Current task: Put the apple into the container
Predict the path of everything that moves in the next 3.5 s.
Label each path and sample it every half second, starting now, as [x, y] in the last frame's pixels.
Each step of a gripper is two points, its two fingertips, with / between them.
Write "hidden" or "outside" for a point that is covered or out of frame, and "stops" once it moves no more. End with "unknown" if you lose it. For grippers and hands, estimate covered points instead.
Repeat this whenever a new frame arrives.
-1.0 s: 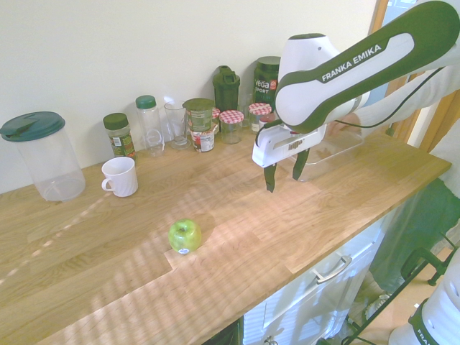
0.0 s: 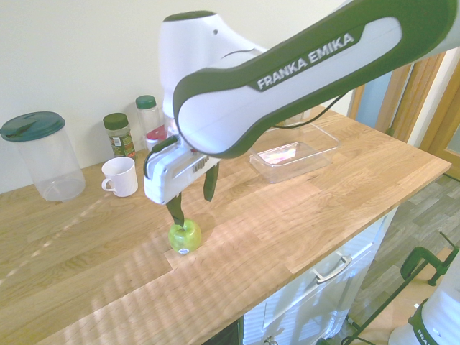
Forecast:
green apple: [185, 236] [185, 236] [185, 236] [184, 233] [212, 195] [264, 128] [291, 130] [299, 144]
robot gripper: [181, 227]/[208, 201] [178, 241]/[203, 214] [176, 254]/[197, 226] [175, 255]/[194, 227] [202, 212]/[222, 191] [252, 139]/[274, 128] [279, 139]/[300, 129] [288, 152]/[309, 142]

